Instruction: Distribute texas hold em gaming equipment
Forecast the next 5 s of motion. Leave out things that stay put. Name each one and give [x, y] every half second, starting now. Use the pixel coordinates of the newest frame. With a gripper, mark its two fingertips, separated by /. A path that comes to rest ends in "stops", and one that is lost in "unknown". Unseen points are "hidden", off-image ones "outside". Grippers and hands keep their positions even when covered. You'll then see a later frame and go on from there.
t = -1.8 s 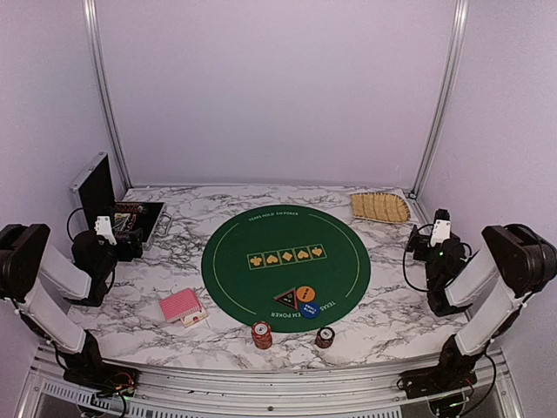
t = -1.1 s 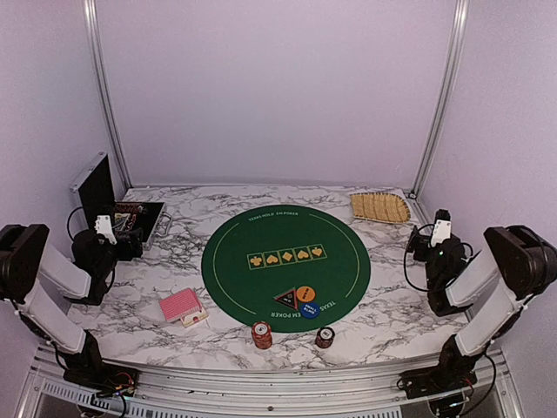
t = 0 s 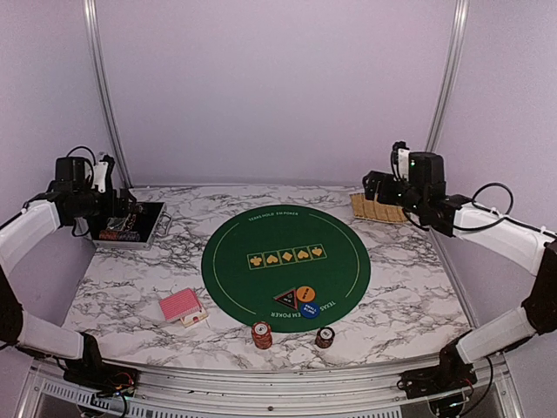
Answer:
black triangular all-in marker: [287, 299] [287, 299] [287, 299] [287, 299] [287, 299] [287, 299] [286, 297] [267, 287] [236, 273] [223, 266] [221, 266]
robot's left gripper: [108, 200]/[135, 201] [113, 212]/[138, 216] [120, 222]/[142, 231] [131, 232]/[150, 248] [133, 234]/[151, 251] [131, 232]/[150, 250] [130, 226]/[149, 244] stops
robot's right gripper: [363, 180]/[393, 185] [293, 237]/[323, 226] [240, 307]/[267, 280] [225, 301]/[253, 275] [269, 288]/[291, 272] [286, 299]/[302, 287] [286, 302]/[297, 294] [269, 295]/[277, 290] [232, 277]/[240, 272] [222, 271]/[232, 266] [240, 265]/[265, 252]

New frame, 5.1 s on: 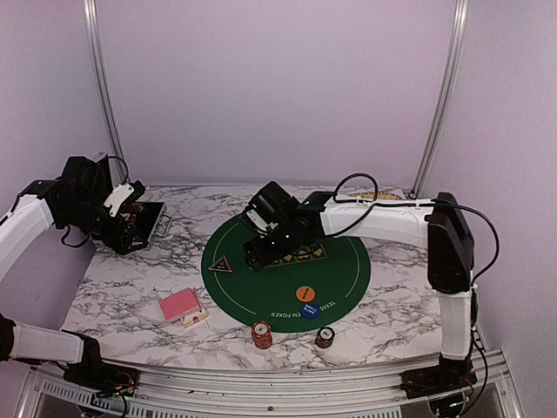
robot's right gripper: [248, 263]/[274, 250] [293, 304]/[325, 290] [290, 300]/[315, 292] [293, 301]/[317, 293] [295, 301]/[319, 294] [296, 300]/[321, 295] [300, 299]/[320, 296] [296, 288]/[311, 284] [297, 274]/[312, 271] [298, 234]/[312, 233] [297, 222]/[310, 221]

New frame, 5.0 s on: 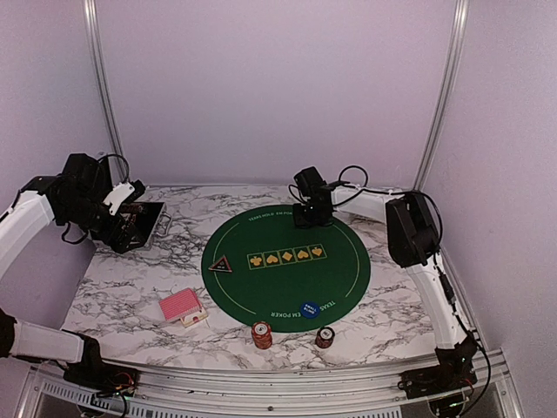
blue small blind button: [309, 309] [309, 309] [309, 309] [309, 309] hidden [324, 315] stops
robot's right gripper: [297, 222]/[310, 221] [296, 215]/[320, 212] [293, 296]/[314, 284] [292, 304]/[310, 292] [298, 312]/[314, 301] [309, 313]/[320, 305] [307, 301]/[326, 289] [244, 303]/[273, 278] [248, 334]/[271, 307] [250, 338]/[267, 316] [250, 339]/[264, 322]

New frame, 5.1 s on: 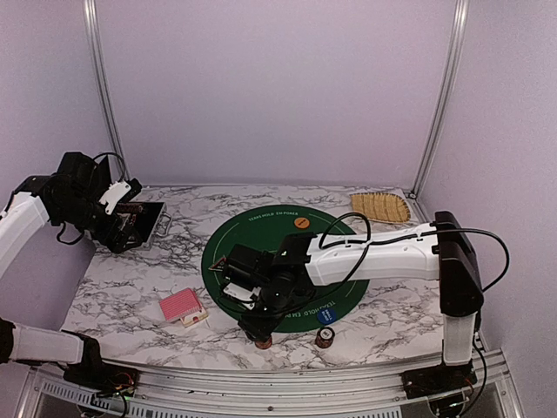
robot's right gripper: [250, 339]/[264, 322] [252, 338]/[261, 326] [235, 316]/[246, 305] [222, 291]/[233, 283] [224, 286]/[234, 279] [220, 288]/[230, 281] [216, 289]/[231, 279] [218, 271]/[243, 255] [241, 327]/[269, 302] [242, 339]/[267, 314] [247, 342]/[265, 323]

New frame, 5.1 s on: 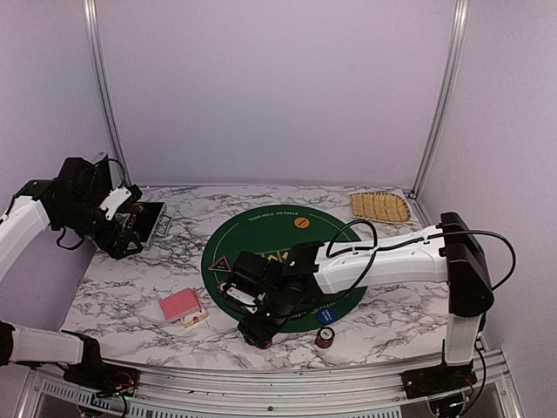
robot's right gripper: [248, 343]/[264, 325] [251, 339]/[262, 328] [250, 334]/[260, 323] [264, 282]/[275, 274] [302, 216]/[314, 213] [318, 224]/[329, 222] [317, 223]/[327, 222] [314, 222]/[333, 219] [272, 231]/[302, 216] [234, 331]/[259, 300] [242, 343]/[262, 318]

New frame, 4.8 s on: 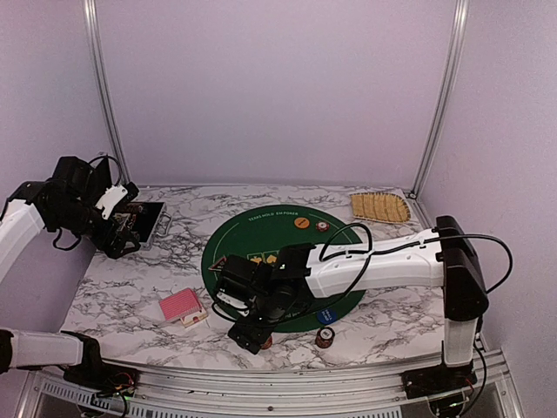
small stack of red poker chips: [261, 335] hidden hidden hidden hidden hidden hidden hidden [347, 293] hidden hidden
robot's right gripper: [241, 345]/[262, 317] [248, 345]/[265, 322] [252, 343]/[264, 327] [253, 341]/[262, 329] [256, 335]/[265, 323] [279, 307]/[290, 296] [343, 288]/[355, 283] [338, 294]/[350, 289] [335, 296]/[354, 288] [314, 286]/[340, 272] [305, 327]/[330, 308]

